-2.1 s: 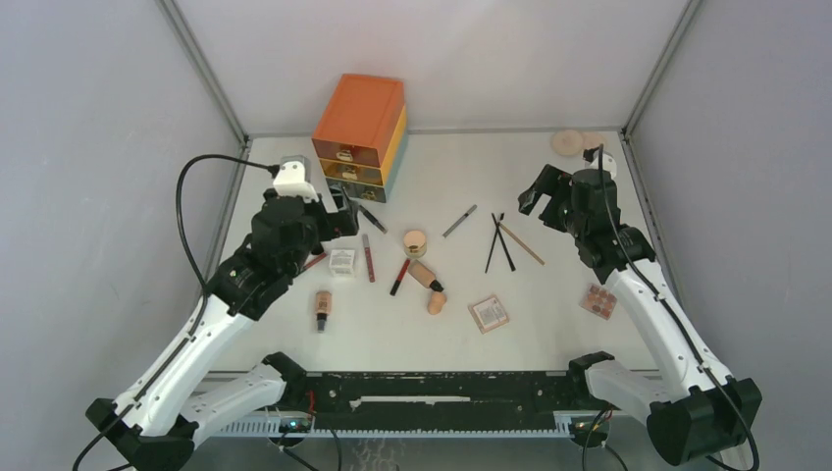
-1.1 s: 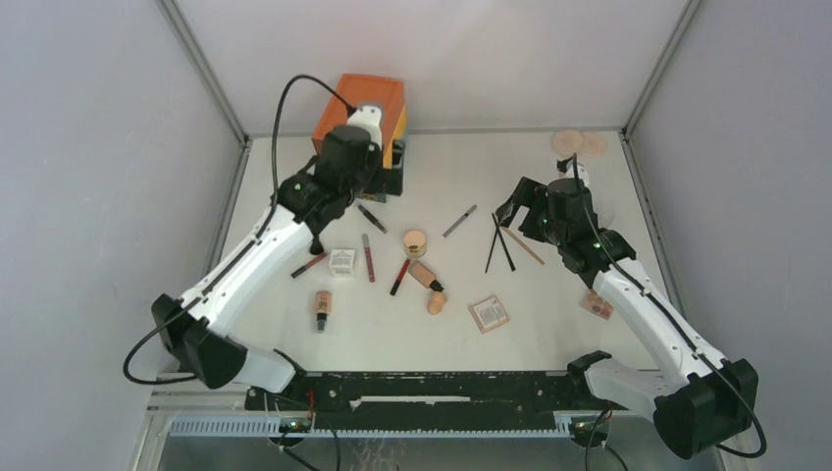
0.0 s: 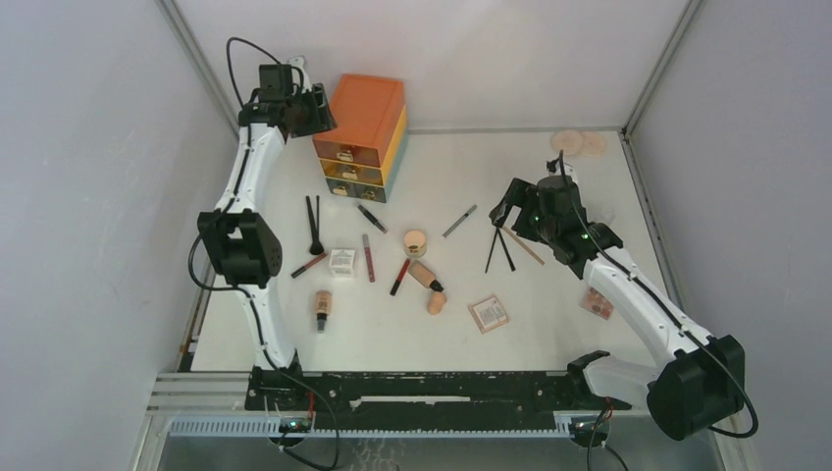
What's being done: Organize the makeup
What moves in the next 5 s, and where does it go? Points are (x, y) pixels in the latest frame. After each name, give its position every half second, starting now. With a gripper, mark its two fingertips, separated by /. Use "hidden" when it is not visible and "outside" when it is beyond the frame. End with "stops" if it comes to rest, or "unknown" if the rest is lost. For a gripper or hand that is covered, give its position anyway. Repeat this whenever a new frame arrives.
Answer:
orange drawer organizer: (360, 137) (387, 141) (399, 143) stops
clear plastic drawer: (351, 140) (388, 146) (406, 148) (407, 147) (407, 147) (407, 147) (407, 147) (411, 156) (421, 171) (426, 178) (426, 179)
robot's left gripper: (318, 129)/(337, 125) (352, 148)/(371, 145) (374, 150)/(395, 149) (346, 150)/(378, 147) (331, 164)/(364, 157) (331, 168)/(364, 162) (332, 174)/(364, 168) (330, 180)/(363, 174) (329, 180)/(363, 174) stops
robot's right gripper: (493, 214)/(524, 226) (493, 217)/(525, 228) (488, 222)/(519, 232) (461, 210)/(489, 217) (425, 175)/(445, 187) (414, 157)/(425, 168) (412, 157)/(420, 167) (414, 158)/(418, 164) (432, 188)/(435, 194) (435, 196)/(444, 206) (523, 177)/(546, 192)

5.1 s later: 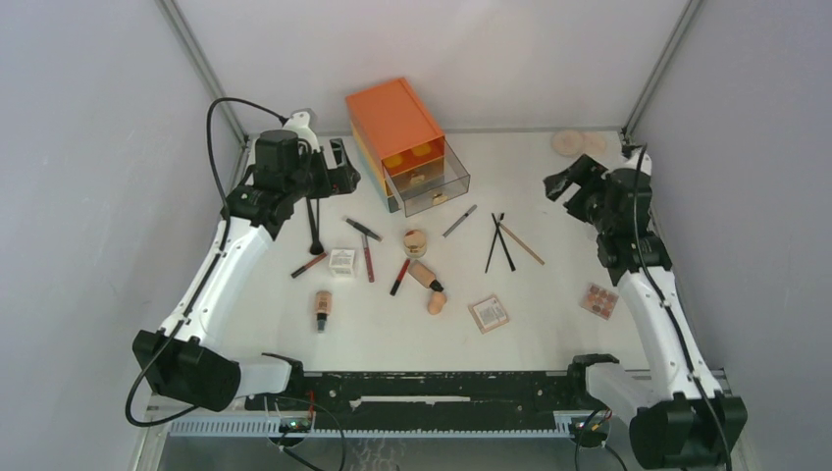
round peach powder puff: (567, 143) (567, 143) (567, 143) (567, 143) (567, 143) (567, 143) (564, 143) (559, 143) (521, 115) (454, 147) (430, 167)
robot's left gripper: (323, 179)/(358, 175) (333, 180)/(368, 178) (360, 184)/(396, 191) (308, 172)/(345, 165) (310, 169)/(347, 165) (318, 170)/(354, 167) (327, 177)/(362, 174) (332, 180)/(366, 177) (324, 194)/(358, 187) (308, 207)/(342, 199) (302, 214)/(338, 207)
robot's right gripper: (546, 181)/(573, 196) (578, 213)/(609, 234) (575, 216)/(607, 235) (571, 184)/(601, 203) (557, 134)/(580, 155) (559, 129)/(576, 150) (566, 137)/(574, 152) (563, 148)/(563, 148) (538, 124)/(538, 124) (455, 155)/(455, 155) (444, 176)/(444, 176)

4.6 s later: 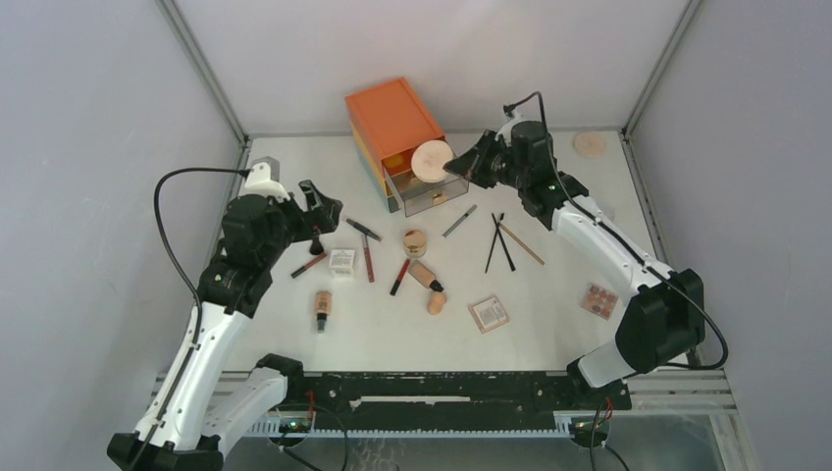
round peach powder puff: (433, 160) (429, 170) (412, 162) stops
round peach powder puff: (590, 143) (590, 143) (590, 143) (590, 143) (590, 143) (590, 143) (590, 143) (588, 143) (562, 144) (499, 133) (440, 147)
red lip gloss with black cap: (399, 277) (399, 277) (399, 277) (399, 277) (399, 277) (399, 277) (398, 277) (396, 275) (392, 273) (386, 271) (383, 269)
robot's left gripper: (304, 210)/(339, 202) (300, 215)/(336, 208) (295, 216)/(332, 209) (300, 219)/(337, 214) (306, 208)/(342, 203) (301, 184)/(338, 179) (296, 180)/(334, 174) (292, 179)/(330, 174) (298, 182)/(336, 178) (297, 194)/(334, 188) (292, 217)/(328, 207)
robot's right gripper: (448, 166)/(448, 166) (441, 176)/(441, 176) (423, 155)/(430, 161) (470, 147)/(484, 156) (590, 142)/(603, 157) (595, 143)/(605, 160) (592, 147)/(599, 163) (593, 154)/(593, 154) (575, 162)/(575, 162) (515, 139)/(515, 139) (452, 151)/(452, 151)

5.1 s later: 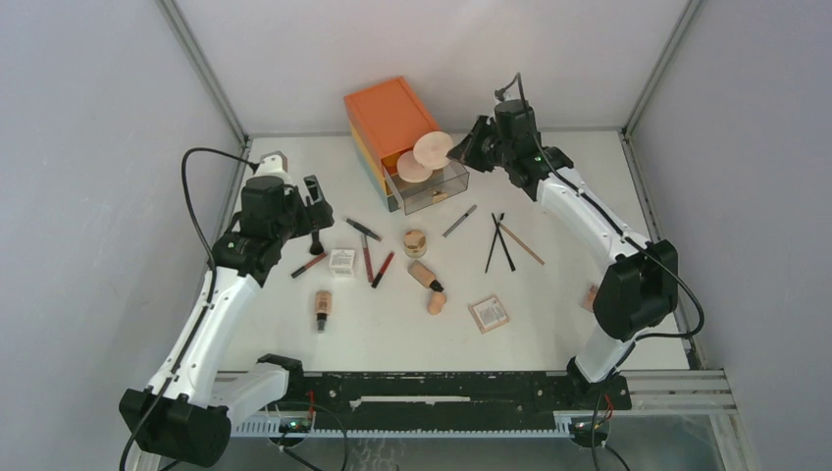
round peach powder puff: (434, 150) (431, 159) (420, 171) stops
peach makeup sponge: (437, 302) (437, 302) (437, 302) (437, 302) (437, 302) (434, 301) (443, 263) (466, 185) (446, 165) (443, 183) (442, 187)
robot's left gripper: (291, 218)/(328, 207) (290, 218)/(326, 207) (289, 218)/(326, 207) (297, 217)/(333, 209) (305, 224)/(342, 218) (300, 229)/(337, 221) (295, 230)/(332, 221) (294, 238)/(331, 228) (296, 243)/(333, 231) (301, 246)/(337, 235) (317, 249)/(353, 242)
robot's right gripper: (451, 154)/(451, 154) (447, 166)/(447, 166) (430, 151)/(449, 159) (483, 186)/(516, 193) (452, 281)/(484, 285) (424, 293)/(447, 299) (436, 298)/(436, 298) (470, 183)/(470, 183) (425, 151)/(444, 155) (471, 169)/(501, 173) (489, 277)/(523, 280)

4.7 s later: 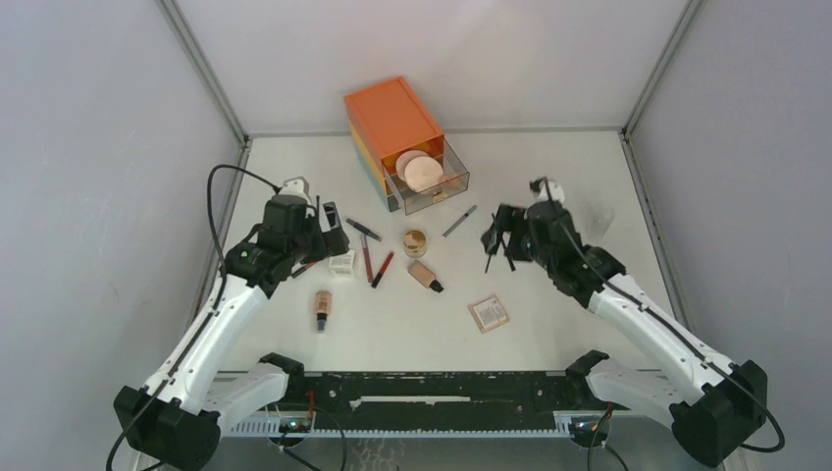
square compact with white label: (489, 312) (489, 312) (489, 312) (483, 312) (477, 311) (477, 311) (477, 311) (477, 310) (478, 259) (449, 194) (419, 174)
robot's left gripper: (309, 248)/(346, 239) (319, 247)/(355, 240) (322, 243)/(358, 236) (324, 242)/(360, 236) (327, 247)/(362, 240) (326, 240)/(362, 233) (326, 239)/(362, 232) (323, 238)/(360, 230) (322, 237)/(359, 230) (319, 236)/(355, 228) (306, 236)/(344, 228)
robot's right gripper: (484, 237)/(514, 240) (477, 293)/(511, 292) (475, 315)/(508, 309) (468, 316)/(497, 308) (464, 314)/(491, 307) (469, 288)/(499, 281) (462, 320)/(492, 308) (465, 316)/(489, 306) (465, 278)/(491, 272) (434, 171)/(463, 166) (404, 179)/(429, 173)

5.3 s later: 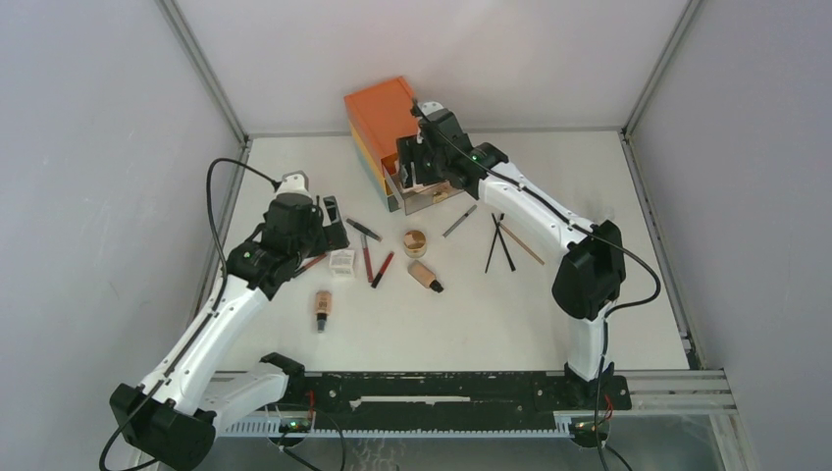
brown eyeshadow palette: hidden hidden (598, 301) (598, 299) (597, 298) (595, 294) (579, 288) (561, 293) (556, 295) stops
robot's left gripper: (305, 239)/(343, 230) (305, 239)/(343, 230) (313, 238)/(351, 232) (321, 236)/(358, 233) (326, 229)/(363, 227) stops
robot's right gripper: (402, 178)/(427, 172) (412, 165)/(447, 156) (579, 224)/(609, 247) (608, 270)/(625, 303) (593, 286)/(613, 315) (588, 273)/(611, 298) (576, 266)/(599, 288) (540, 262)/(568, 278) (548, 278)/(578, 296) (546, 284)/(572, 305) (545, 285)/(567, 301)

